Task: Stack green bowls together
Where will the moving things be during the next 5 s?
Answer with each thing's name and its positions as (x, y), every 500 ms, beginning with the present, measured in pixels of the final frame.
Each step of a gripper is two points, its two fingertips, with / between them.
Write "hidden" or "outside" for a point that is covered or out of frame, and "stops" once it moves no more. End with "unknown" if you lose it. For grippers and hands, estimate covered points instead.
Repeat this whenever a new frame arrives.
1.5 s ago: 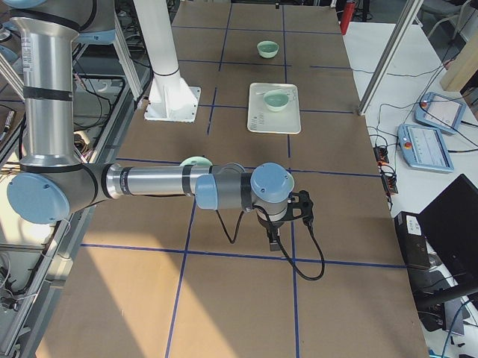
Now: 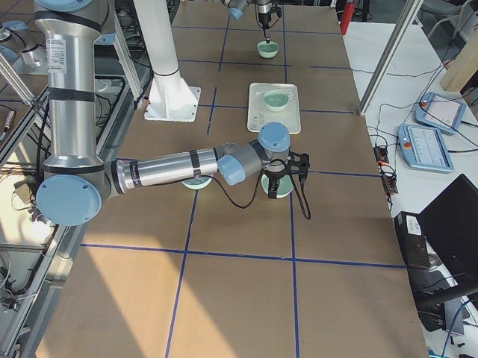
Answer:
green bowl: (268, 49) (267, 45) (266, 42) (269, 38) (279, 38) (279, 51) (279, 64) (279, 80) (278, 89) (277, 94) (276, 98)
robot's left gripper: (265, 40)/(267, 46) (264, 46)/(265, 49) (259, 42)/(259, 42) (266, 34)/(266, 35) (275, 35)/(275, 36) (273, 49)/(273, 49) (269, 65)/(270, 65) (269, 78)/(270, 79) (271, 88)/(272, 88) (269, 85)/(273, 87) (269, 70)/(277, 75)
robot's right gripper: (277, 171)/(274, 193) (275, 172)/(272, 193) (269, 176)/(267, 197) (269, 181)/(268, 201) (278, 186)/(278, 205) (277, 191)/(278, 209) (277, 197)/(277, 201) (278, 188)/(278, 189) (283, 183)/(283, 184) (285, 175)/(285, 176) (292, 138)/(292, 139)

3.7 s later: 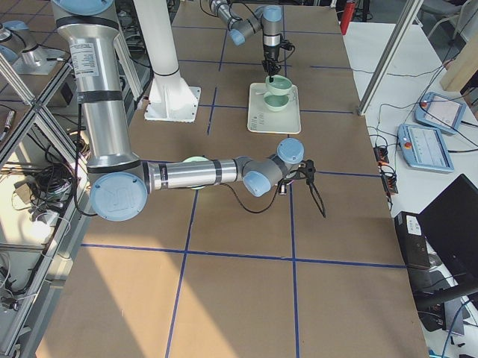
green bowl: (279, 86) (278, 91) (277, 96) stops
robot's left gripper: (270, 83)/(271, 83) (271, 88)/(272, 89) (267, 80)/(273, 84) (273, 64)/(280, 69) (281, 43)/(284, 50) (289, 23)/(290, 31) (290, 12)/(290, 21) (289, 11)/(288, 19) (289, 8)/(289, 17) (290, 6)/(289, 14) (285, 2)/(283, 10)
robot's right gripper: (280, 185)/(280, 187) (283, 182)/(283, 183) (288, 167)/(288, 168) (291, 125)/(291, 126) (283, 98)/(283, 99) (274, 97)/(274, 97) (273, 98)/(273, 99) (276, 97)/(276, 98) (277, 98)/(277, 99) (281, 93)/(279, 104) (283, 105)/(284, 120)

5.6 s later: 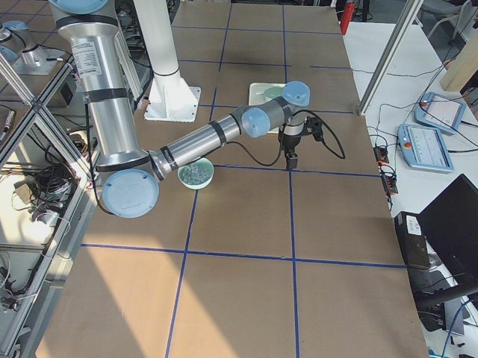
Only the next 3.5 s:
robot's right gripper: (283, 150)/(288, 169) (271, 200)/(276, 225) (265, 229)/(269, 256) (262, 236)/(265, 264) stops

